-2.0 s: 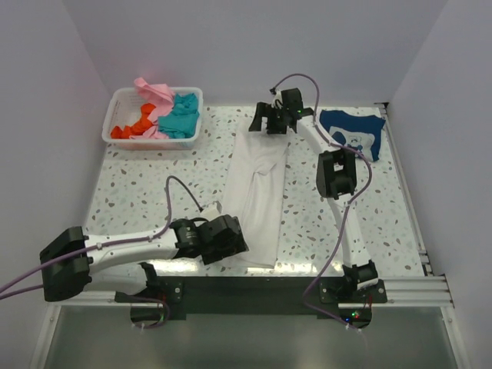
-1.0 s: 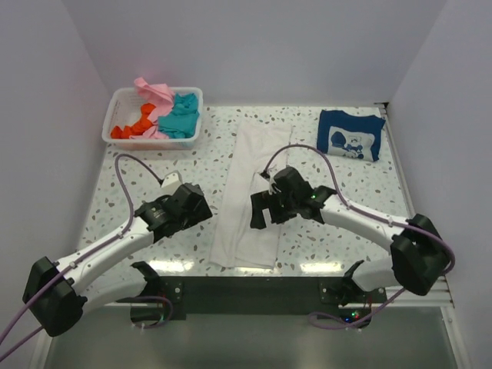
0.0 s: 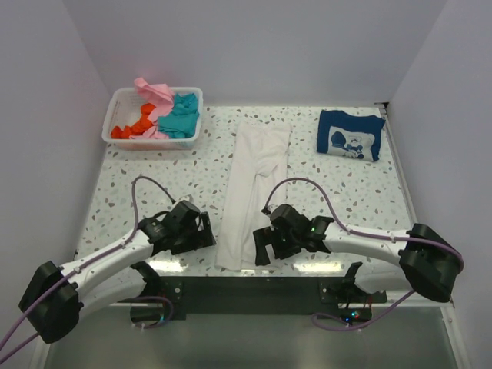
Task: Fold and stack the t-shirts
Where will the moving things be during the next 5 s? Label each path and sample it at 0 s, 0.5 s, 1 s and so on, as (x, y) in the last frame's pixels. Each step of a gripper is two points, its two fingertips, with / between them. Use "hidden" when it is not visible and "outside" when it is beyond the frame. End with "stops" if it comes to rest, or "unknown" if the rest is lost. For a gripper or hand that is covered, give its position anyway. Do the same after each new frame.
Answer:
white t-shirt: (256, 195) (256, 195) (256, 195) (256, 195) (256, 195) (256, 195) (256, 198) (257, 202) (259, 196) (260, 185) (260, 180)
robot's left gripper: (190, 249)/(215, 242) (209, 258)/(230, 256) (215, 263)/(226, 262) (220, 264)/(220, 264) (221, 265)/(221, 265) (221, 265)/(221, 265) (220, 267)/(221, 267) (218, 270)/(219, 270) (236, 244)/(236, 244) (239, 209)/(239, 209) (240, 189)/(240, 189)
robot's right gripper: (256, 264)/(278, 256) (259, 254)/(282, 246) (266, 251)/(290, 245) (268, 260)/(292, 253) (273, 269)/(292, 265) (274, 266)/(287, 264) (281, 269)/(282, 268) (282, 272)/(283, 272) (277, 250)/(278, 249) (278, 224)/(279, 223) (281, 204)/(282, 204)

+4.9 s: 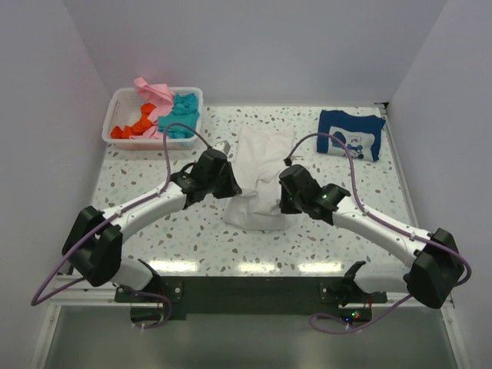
white t-shirt: (260, 180) (259, 178) (259, 177) (259, 177) (259, 177) (259, 177) (259, 177) (259, 175) (260, 171) (260, 170) (260, 167)
robot's left gripper: (240, 191)/(240, 191) (239, 178)/(240, 178) (239, 173)/(239, 173) (238, 174)/(238, 173) (238, 174)/(239, 174) (228, 172)/(250, 170) (217, 183)/(239, 181) (206, 203)/(228, 199) (204, 204)/(227, 200) stops
robot's right gripper: (281, 205)/(282, 205) (282, 195)/(282, 195) (281, 189)/(282, 189) (281, 189)/(282, 189) (281, 188)/(283, 188) (271, 179)/(287, 180) (257, 190)/(279, 190) (249, 189)/(272, 189) (252, 176)/(275, 175) (247, 175)/(270, 173) (242, 175)/(265, 174)

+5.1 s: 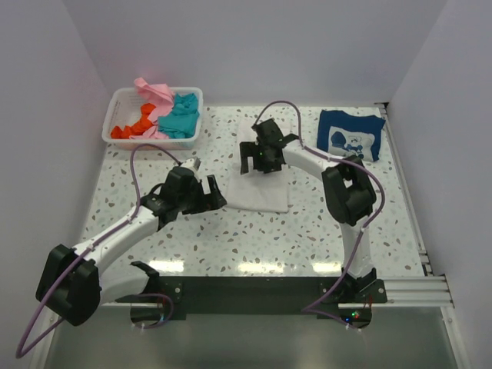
white t-shirt: (260, 166) (260, 166) (260, 166) (259, 166) (259, 167) (258, 168) (257, 176) (254, 191) (253, 203) stops
robot's left gripper: (203, 206)/(225, 202) (208, 210)/(230, 205) (221, 204)/(235, 201) (228, 203)/(229, 203) (226, 205)/(226, 205) (226, 205)/(226, 205) (222, 209)/(222, 209) (212, 216)/(212, 216) (207, 213)/(207, 213) (206, 203)/(206, 203) (213, 189)/(213, 189)
robot's right gripper: (242, 173)/(264, 171) (250, 165)/(275, 164) (274, 190)/(300, 191) (279, 195)/(305, 197) (277, 204)/(297, 206) (278, 213)/(290, 214) (280, 221)/(280, 221) (278, 237)/(278, 237) (281, 243)/(281, 243) (280, 241)/(280, 241) (285, 222)/(285, 222)

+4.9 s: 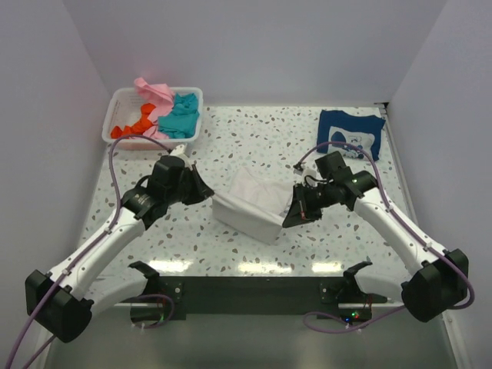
white t-shirt: (252, 206) (253, 201) (253, 198) (253, 197) (257, 193) (260, 189) (262, 181) (263, 172) (266, 171) stops
robot's left gripper: (212, 191)/(212, 191) (219, 175)/(219, 175) (228, 167)/(228, 167) (234, 168)/(234, 168) (241, 165)/(241, 165) (247, 161)/(247, 161) (249, 149)/(249, 149) (252, 144)/(253, 144) (235, 137)/(257, 130) (243, 164)/(264, 159) (240, 173)/(261, 169)
robot's right gripper: (284, 225)/(284, 225) (286, 207)/(286, 207) (287, 197)/(287, 197) (287, 191)/(287, 191) (291, 185)/(291, 186) (294, 186)/(294, 187) (294, 173)/(294, 173) (297, 168)/(298, 169) (294, 148)/(309, 159) (268, 156)/(284, 165) (264, 150)/(280, 158)

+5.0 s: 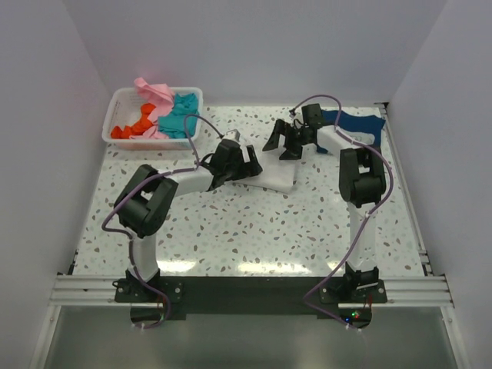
white t-shirt: (268, 168) (269, 168) (269, 169) (270, 170) (270, 169) (274, 172) (274, 173) (272, 171) (270, 168) (278, 159) (306, 146)
robot's left gripper: (240, 173)/(261, 169) (227, 172)/(250, 167) (190, 168)/(216, 160) (179, 184)/(205, 175) (178, 185)/(204, 176) (177, 187)/(203, 178) (175, 187)/(202, 178) (172, 187)/(198, 177) (170, 189)/(196, 179) (168, 189)/(194, 178) (160, 195)/(186, 182)
robot's right gripper: (264, 150)/(280, 158) (267, 152)/(284, 158) (243, 160)/(259, 163) (248, 169)/(263, 174) (256, 183)/(272, 186) (265, 190)/(282, 193) (296, 163)/(319, 169) (291, 176)/(307, 181) (289, 176)/(292, 177) (300, 150)/(300, 150) (325, 131)/(325, 131)

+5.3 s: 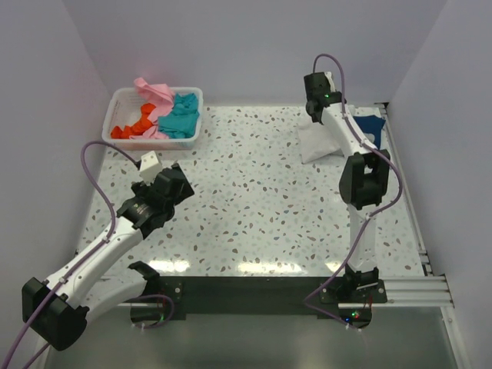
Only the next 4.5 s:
white t-shirt: (326, 137) (341, 129) (346, 128) (347, 134) stops
robot's right gripper: (340, 119)/(340, 119) (349, 104)/(350, 104) (359, 108)/(360, 107) (364, 126)/(364, 126) (363, 134)/(375, 134) (343, 122)/(364, 122) (315, 119)/(333, 117) (317, 122)/(328, 120) (327, 119)/(329, 119) (330, 115)/(330, 115)

